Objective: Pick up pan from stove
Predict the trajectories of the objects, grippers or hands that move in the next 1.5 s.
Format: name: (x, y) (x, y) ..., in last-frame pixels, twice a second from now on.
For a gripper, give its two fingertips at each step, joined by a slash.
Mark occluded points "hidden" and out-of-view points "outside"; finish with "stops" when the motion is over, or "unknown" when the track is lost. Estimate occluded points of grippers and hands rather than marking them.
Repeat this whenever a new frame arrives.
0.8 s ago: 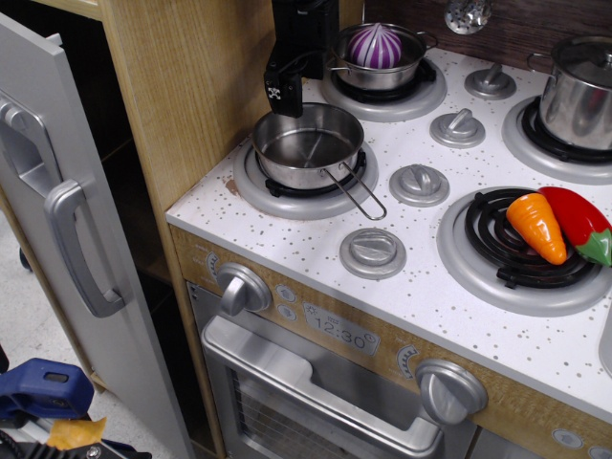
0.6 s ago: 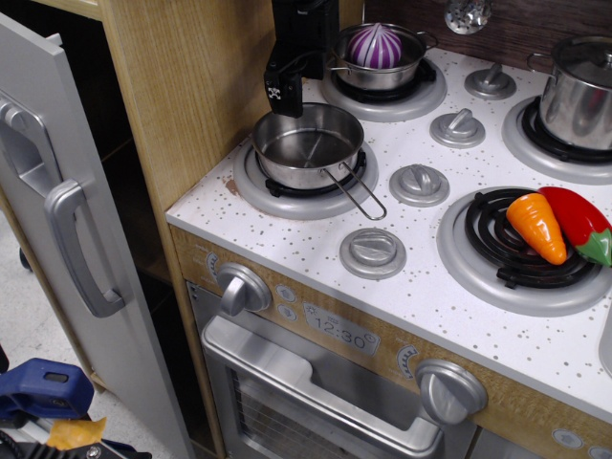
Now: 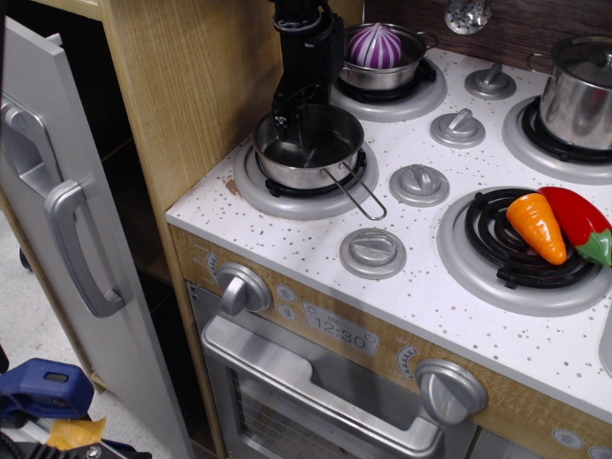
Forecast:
small steel pan with wire handle: (310, 148) (288, 147) (291, 135) (326, 92)
black robot gripper: (293, 144)/(316, 108) (298, 132)/(308, 118) (306, 114)/(313, 106) (340, 70)/(346, 62)

